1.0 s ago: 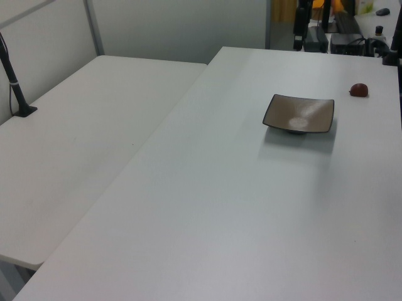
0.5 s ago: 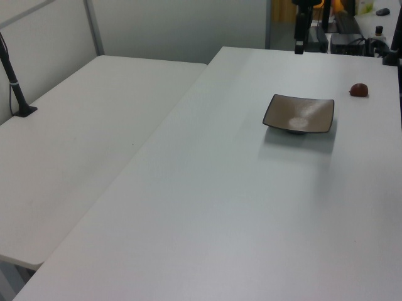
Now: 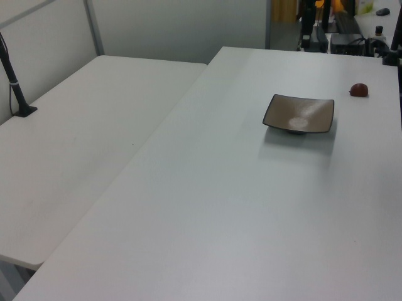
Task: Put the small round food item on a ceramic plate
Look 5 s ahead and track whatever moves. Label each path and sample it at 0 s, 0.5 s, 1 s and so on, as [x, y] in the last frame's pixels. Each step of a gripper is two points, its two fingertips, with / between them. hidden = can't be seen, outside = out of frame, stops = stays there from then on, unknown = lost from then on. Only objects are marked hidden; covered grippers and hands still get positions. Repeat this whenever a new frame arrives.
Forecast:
small round reddish-brown food item: [359, 90] [359, 90] [359, 90] [359, 90] [359, 90] [359, 90] [359, 90] [359, 90] [360, 85] [359, 61] [345, 43]
gripper: [307, 39]/[305, 49] [315, 29]/[311, 38] [337, 31]/[333, 41] [359, 43]/[355, 52] [363, 60]/[360, 70] [360, 68]/[361, 80] [361, 79]/[363, 91] [362, 86]/[363, 95] [362, 90]/[363, 92] [363, 62]/[364, 63] [345, 41]/[346, 42]

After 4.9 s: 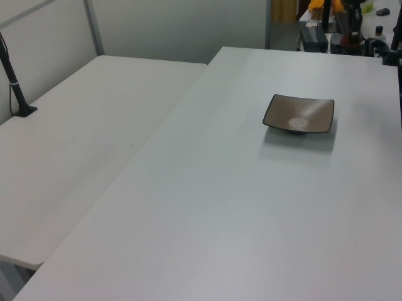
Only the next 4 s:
small round reddish-brown food item: [351, 40] [328, 51] [310, 76] [300, 102] [300, 113] stops
gripper: [354, 41]/[355, 42] [329, 51]/[329, 52] [310, 77]/[310, 79] [304, 104]/[305, 106] [302, 113]/[302, 119] [301, 107]/[303, 119] [304, 64]/[305, 75] [320, 21]/[317, 31] [306, 31]/[303, 39]

